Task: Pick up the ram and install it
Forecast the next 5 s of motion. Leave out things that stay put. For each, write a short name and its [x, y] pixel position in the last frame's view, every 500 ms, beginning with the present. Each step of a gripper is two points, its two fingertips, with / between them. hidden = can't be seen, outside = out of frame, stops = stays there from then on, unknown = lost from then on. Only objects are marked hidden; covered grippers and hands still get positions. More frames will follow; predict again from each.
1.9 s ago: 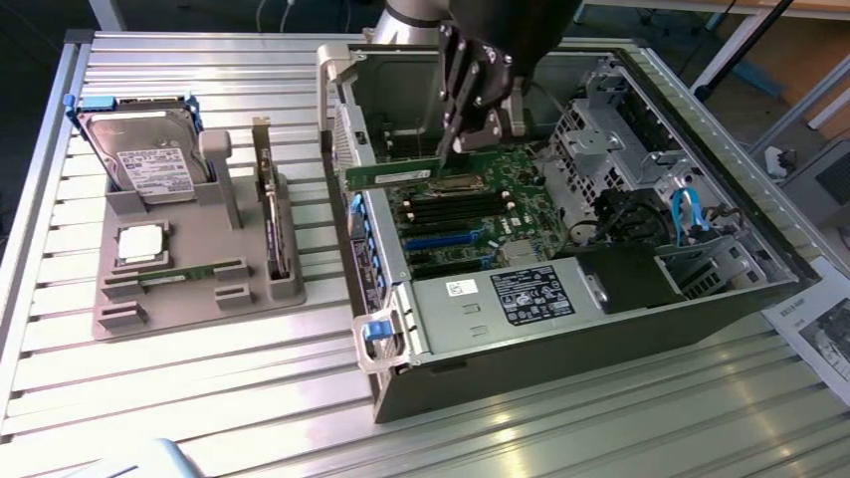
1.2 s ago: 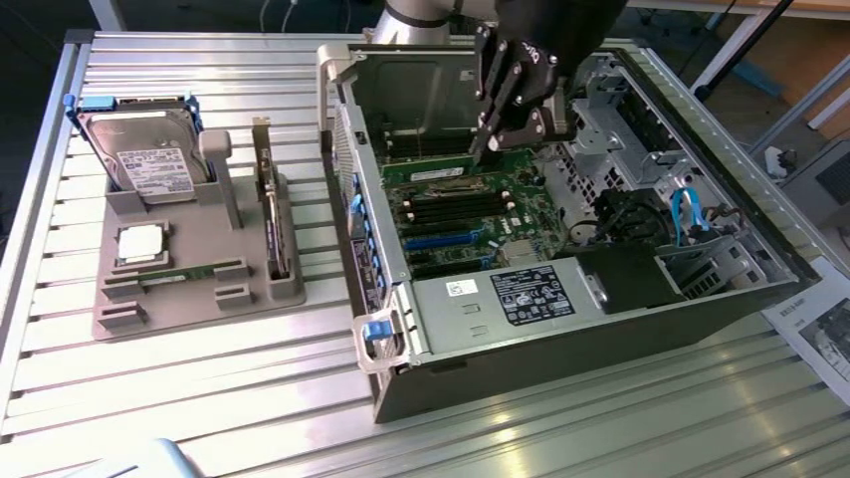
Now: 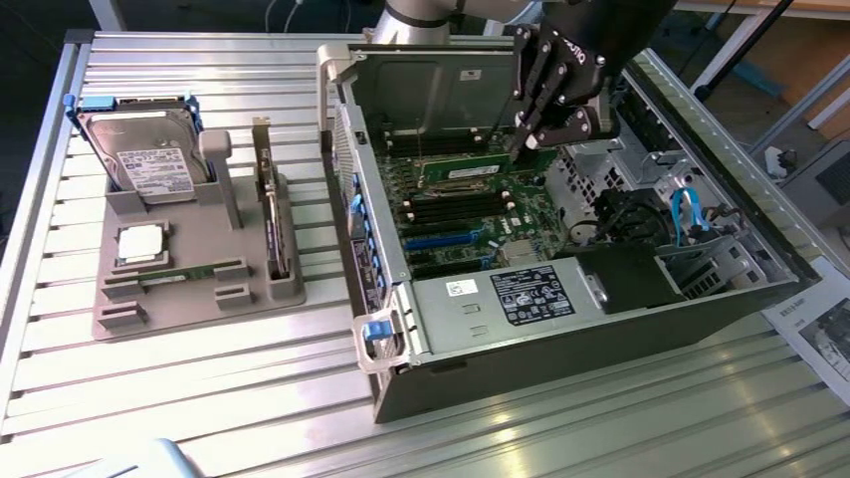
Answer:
green RAM stick: [487, 166] [488, 165] [495, 164] [511, 163] [522, 163] [520, 165] [518, 169] [516, 171] stops
gripper: [461, 198]/[461, 199] [462, 198]/[462, 199] [463, 198]/[463, 199] [486, 198]/[487, 200] [499, 199]/[499, 200] [498, 200]/[499, 201] [497, 206]/[497, 207] [496, 211]/[496, 212] stops

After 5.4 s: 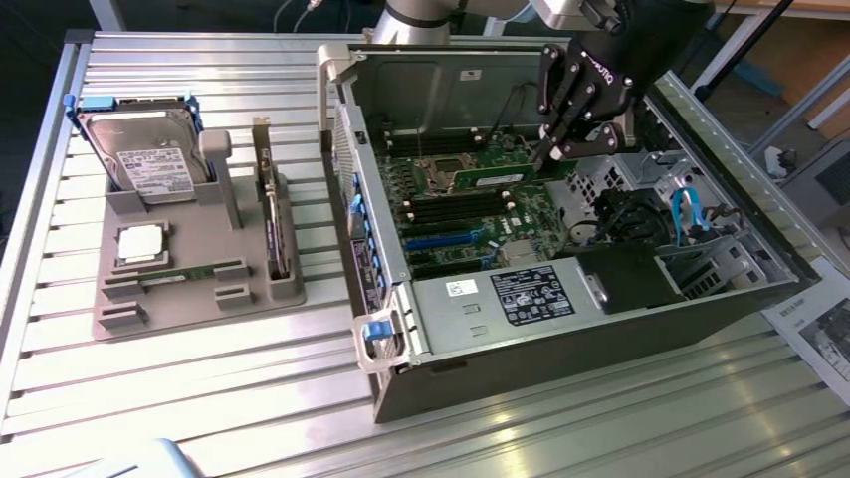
green RAM stick: [513, 174] [513, 174] [513, 174] [510, 171] [503, 162] [494, 149] [483, 134] [479, 124] stops
gripper: [494, 214]/[495, 215] [494, 214]/[495, 215] [494, 214]/[495, 215] [494, 212]/[494, 213] [490, 203]/[490, 204] [488, 193]/[488, 194] [484, 179]/[484, 180] stops

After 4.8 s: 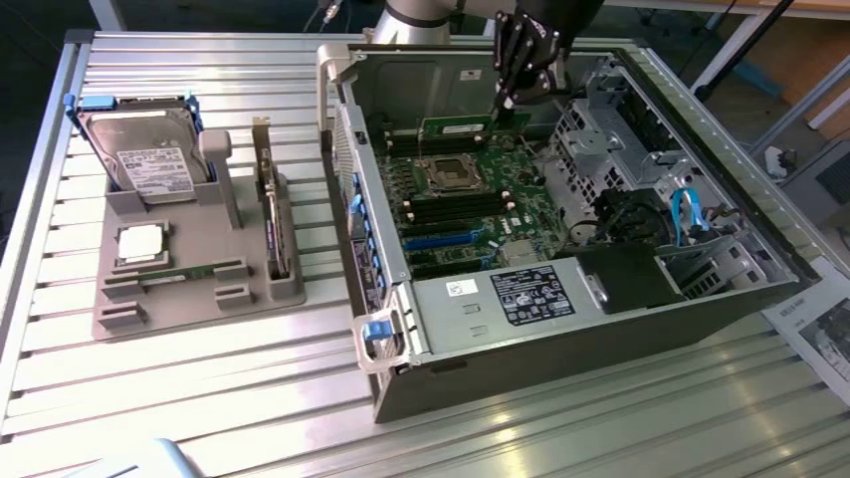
green RAM stick: [475, 123] [474, 127] [473, 131] [472, 135] [471, 137] [471, 137] [470, 144] [467, 152] [465, 161] [463, 169] [462, 175]
gripper: [480, 173]/[480, 174] [480, 179]/[480, 180] [479, 186]/[479, 187] [479, 187]/[479, 188] [479, 187]/[479, 188] [479, 187]/[479, 188] [478, 191]/[478, 192] [477, 199]/[477, 200] [473, 218]/[473, 220] [472, 224]/[472, 225] [471, 229]/[471, 230]

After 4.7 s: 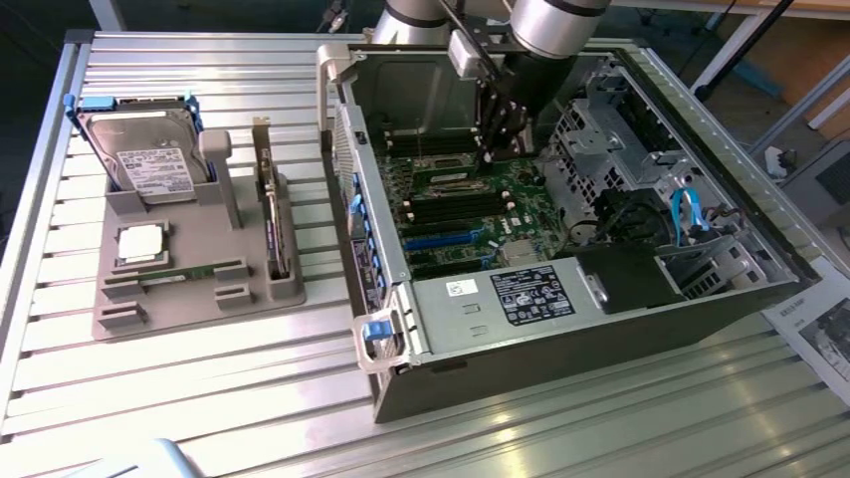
green RAM stick: [462, 173] [461, 176] [460, 178] [460, 179] [462, 179] [465, 178] [465, 180] [466, 183] [467, 185] stops
gripper: [472, 226]/[472, 227] [471, 231]/[471, 232] [470, 234]/[470, 235] [470, 234]/[470, 235] [475, 234]/[475, 235] [476, 234]/[476, 235] [475, 236]/[476, 237] [475, 236]/[475, 238] [476, 239]/[476, 240] [477, 243]/[477, 244] [477, 247]/[477, 248]

